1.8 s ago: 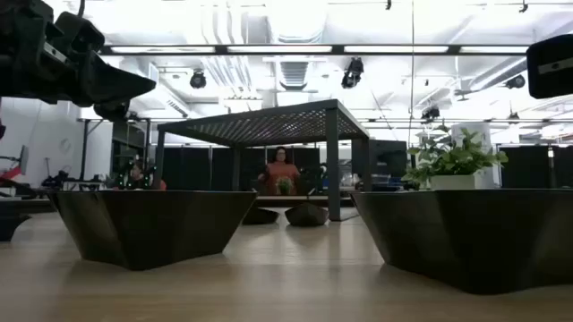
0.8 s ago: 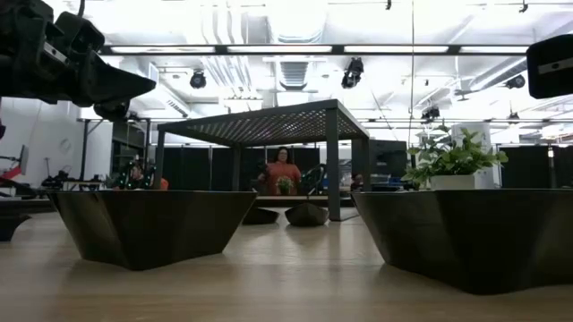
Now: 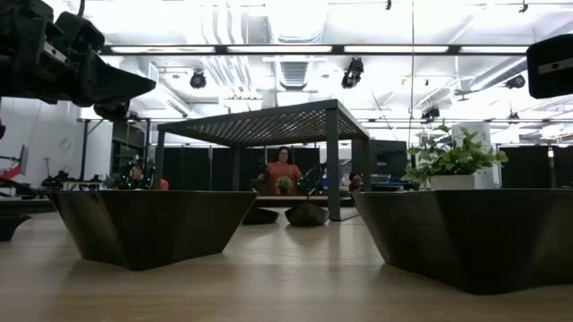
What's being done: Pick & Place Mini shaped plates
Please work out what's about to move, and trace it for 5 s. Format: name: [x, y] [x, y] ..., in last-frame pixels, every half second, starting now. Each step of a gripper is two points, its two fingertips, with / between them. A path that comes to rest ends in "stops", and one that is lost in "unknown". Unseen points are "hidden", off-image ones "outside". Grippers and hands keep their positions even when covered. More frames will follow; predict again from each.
robot's right gripper: outside outside outside outside outside outside outside outside outside outside [439, 18]/[439, 18]

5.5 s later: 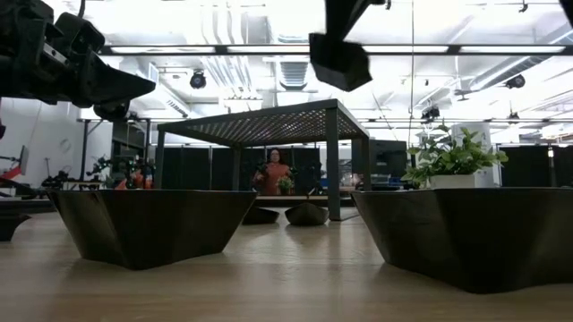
black faceted mini plate: [340, 62] [332, 88] [328, 104] [326, 108] stops
robot's right gripper: [330, 52]/[330, 52] [325, 86]/[325, 86] [323, 102]/[323, 102] [323, 105]/[323, 105] [318, 103]/[319, 101] [305, 65]/[306, 65] [324, 17]/[323, 21] outside [452, 9]/[435, 34] [553, 106]/[520, 122] outside/[535, 156]

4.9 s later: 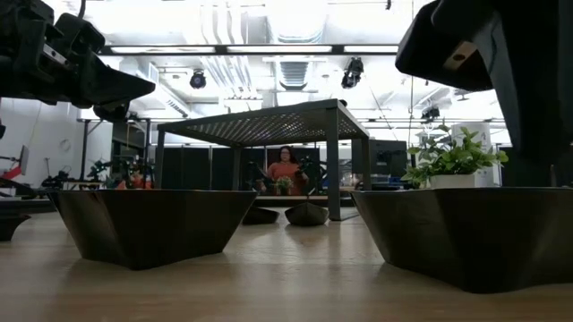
black star-shaped mini plate: [478, 237] [478, 237] [490, 236] [496, 201] [424, 98] [329, 44] [311, 53] [319, 72] [322, 89] [322, 98] [321, 101]
robot's right gripper: outside/[545, 150] [549, 158]/[516, 167] outside/[539, 215] [571, 243]/[568, 242] [402, 65]/[402, 65] [311, 28]/[311, 28] [307, 52]/[307, 52] [315, 75]/[315, 75] [315, 87]/[315, 87] [317, 98]/[317, 98] [314, 98]/[315, 98]

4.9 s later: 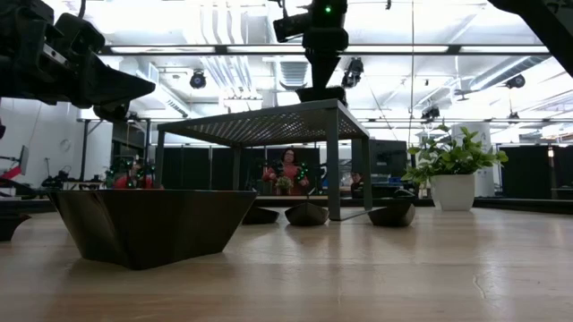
black star-shaped mini plate: [151, 226] [151, 226] [151, 226] [151, 226] [151, 226] [151, 226] [151, 226] [151, 226] [172, 209] [231, 118] [275, 44]
robot's right gripper: [315, 98]/[315, 98] [308, 91]/[308, 91] [289, 62]/[289, 63] [278, 33]/[278, 36] [207, 29]/[202, 34] [199, 104]/[193, 103] [198, 171]/[192, 167] [203, 195]/[196, 189] [198, 192]/[198, 191] [234, 85]/[234, 85] [272, 8]/[272, 8]

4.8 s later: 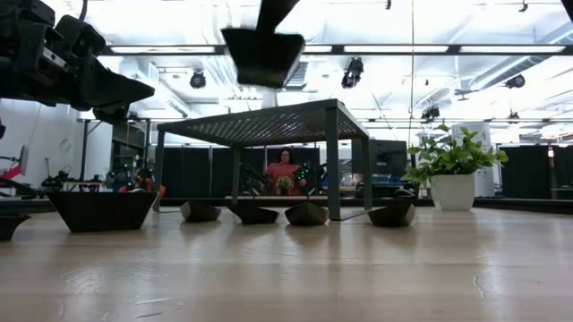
black star-shaped mini plate: [263, 57] [293, 24] [313, 68] [317, 89] [318, 96] hidden hidden hidden hidden hidden hidden
robot's right gripper: [262, 35]/[262, 35] [288, 11]/[288, 11] [307, 58]/[307, 58] [311, 81]/[311, 81] [312, 88]/[312, 88] [313, 94]/[313, 94] [312, 92]/[314, 91] [312, 49]/[313, 51] [384, 22]/[380, 27] [571, 75]/[552, 81] outside

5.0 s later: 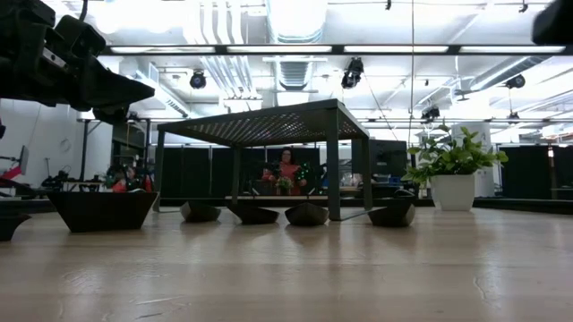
black angular mini plate: hidden hidden hidden hidden [541, 182] [454, 146] [353, 83] [308, 65] [301, 77] [314, 87] [315, 96]
robot's right gripper: outside outside outside outside outside [459, 130]/[459, 130] [361, 74]/[361, 74] [299, 47]/[299, 47] [308, 74]/[308, 74] [315, 83]/[315, 83] [312, 91]/[312, 90]

